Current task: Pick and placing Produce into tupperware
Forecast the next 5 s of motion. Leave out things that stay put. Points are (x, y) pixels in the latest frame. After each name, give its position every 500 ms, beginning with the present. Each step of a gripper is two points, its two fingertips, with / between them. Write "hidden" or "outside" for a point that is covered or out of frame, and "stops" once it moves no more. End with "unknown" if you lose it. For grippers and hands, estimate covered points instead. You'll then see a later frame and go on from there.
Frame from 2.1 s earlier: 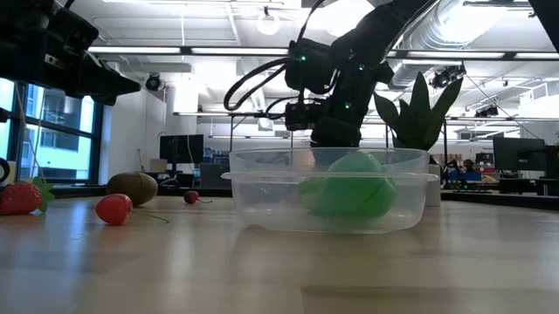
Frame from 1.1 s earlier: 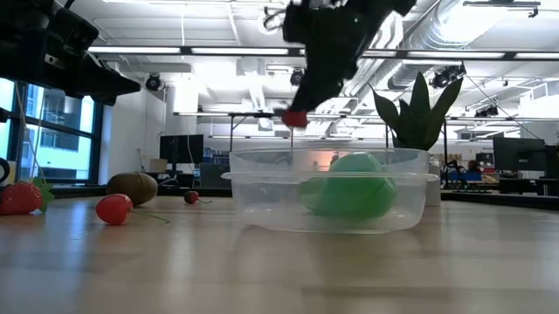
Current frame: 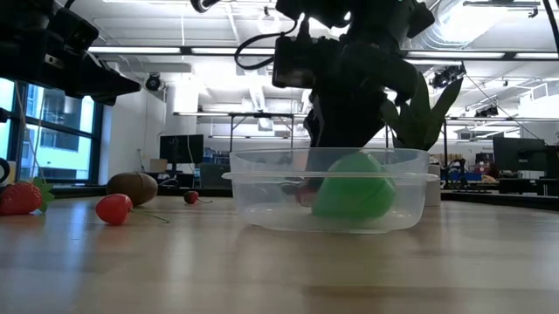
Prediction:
robot's right gripper: (311, 188)/(307, 189) (310, 188)/(306, 189) (308, 187)/(303, 189) (284, 103)/(291, 110) (292, 169)/(301, 174) (294, 191)/(302, 192) (295, 195)/(303, 193) (293, 203)/(299, 200) (291, 203)/(295, 201) stops

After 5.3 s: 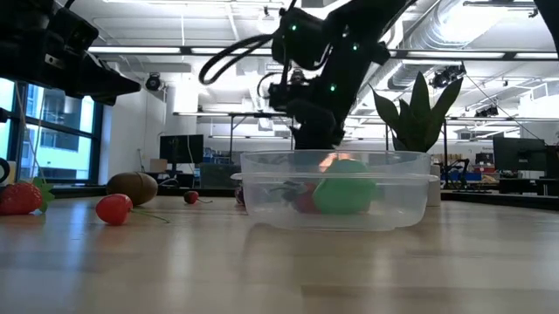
clear plastic tupperware: (335, 189) (335, 189) (335, 189) (335, 189) (336, 189) (341, 189) (342, 188) (340, 188) (340, 188) (340, 188) (352, 173)
green toy pear: (345, 188) (345, 188) (345, 188) (345, 188) (344, 188) (349, 190) (353, 190) (357, 189) (367, 189) (372, 189) (383, 180)
red strawberry with green leaves: (303, 197) (303, 197) (303, 197) (303, 197) (301, 198) (298, 199) (294, 199) (291, 198) (290, 198) (290, 198) (305, 179)
pinkish-red toy fruit: hidden (300, 126) (303, 135) (302, 175) (309, 176) (318, 183) (321, 197) (320, 207) (320, 207) (320, 208) (330, 188)
robot's right gripper: (292, 181)/(295, 181) (292, 97)/(293, 103) (300, 137)/(299, 142) (300, 178)/(298, 180) (310, 174)/(305, 177) (325, 165)/(319, 170) (321, 203)/(313, 206) (314, 180)/(305, 182) (312, 132)/(312, 129) (326, 161)/(333, 165) (331, 203)/(334, 201)

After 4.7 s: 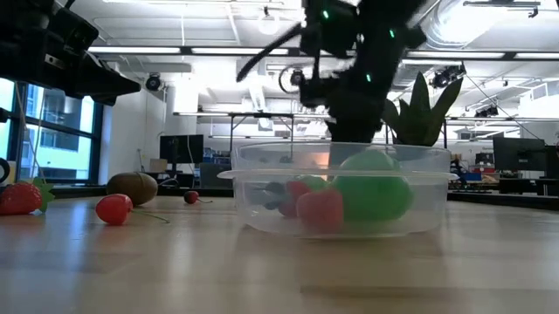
clear plastic tupperware: (340, 188) (361, 163) (378, 166) (378, 174) (378, 183) (376, 189) (361, 188) stops
green toy pear: (371, 188) (390, 174) (419, 181) (420, 185) (422, 190) (423, 194) (417, 193) stops
red strawberry with green leaves: (290, 198) (314, 166) (370, 177) (371, 185) (371, 193) (369, 200) (352, 201) stops
pinkish-red toy fruit: (320, 209) (337, 174) (464, 199) (462, 201) (459, 204) (459, 207) (465, 212) stops
robot's right gripper: (330, 184)/(333, 183) (339, 205)/(342, 202) (331, 196)/(336, 194) (330, 168)/(334, 167) (389, 198)/(389, 196) (382, 180)/(381, 182) (361, 192)/(361, 192) (353, 190)/(357, 189) (339, 199)/(344, 198) (331, 205)/(336, 202) (335, 209)/(339, 207)

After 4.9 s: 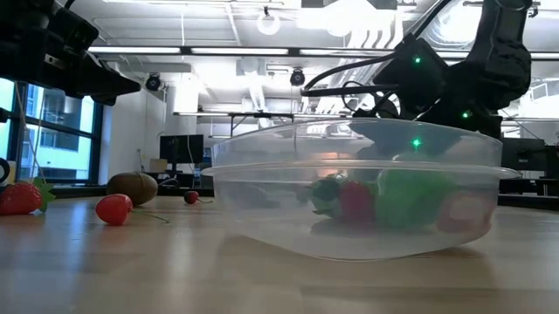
small dark blueberry: hidden hidden hidden hidden (326, 105) (313, 127) (292, 154) (270, 181) (249, 208) (245, 214) (245, 214)
robot's right gripper: (334, 209)/(339, 207) (334, 208)/(337, 207) (333, 207)/(336, 207) (331, 203)/(333, 203) (318, 106)/(318, 109) (320, 126)/(319, 128) (301, 160)/(299, 162) (302, 161)/(296, 166) (276, 96)/(281, 99) (294, 163)/(304, 165) (296, 188)/(309, 189)

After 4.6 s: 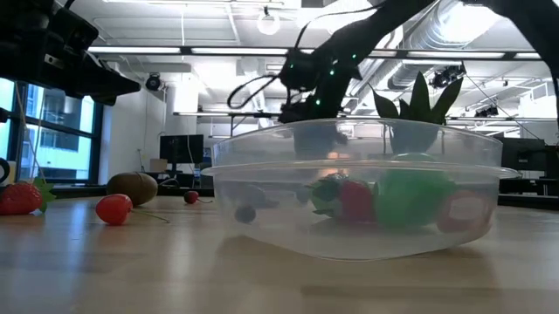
dark blackberry: (300, 196) (300, 196) (300, 196) (300, 196) (300, 196) (300, 196) (297, 177) (286, 105) (296, 61) (309, 118) (309, 168)
robot's right gripper: (295, 170)/(306, 172) (294, 189)/(307, 190) (293, 190)/(306, 191) (294, 199)/(305, 199) (294, 203)/(303, 203) (294, 203)/(300, 203) (289, 188)/(294, 188) (276, 108)/(280, 111) (290, 61)/(291, 69) (315, 125)/(312, 133) (310, 177)/(304, 180)

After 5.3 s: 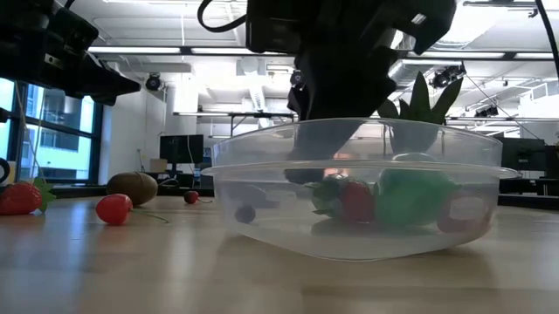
dark blackberry: (299, 172) (245, 208) (248, 209) stops
robot's right gripper: (301, 177)/(297, 180) (295, 176)/(289, 179) (247, 103)/(255, 110) (240, 141)/(257, 150) (266, 176)/(285, 180) (265, 187)/(285, 192) (265, 198)/(285, 201) (266, 199)/(280, 200) (265, 198)/(277, 200) (255, 194)/(272, 197) (259, 195)/(273, 197)

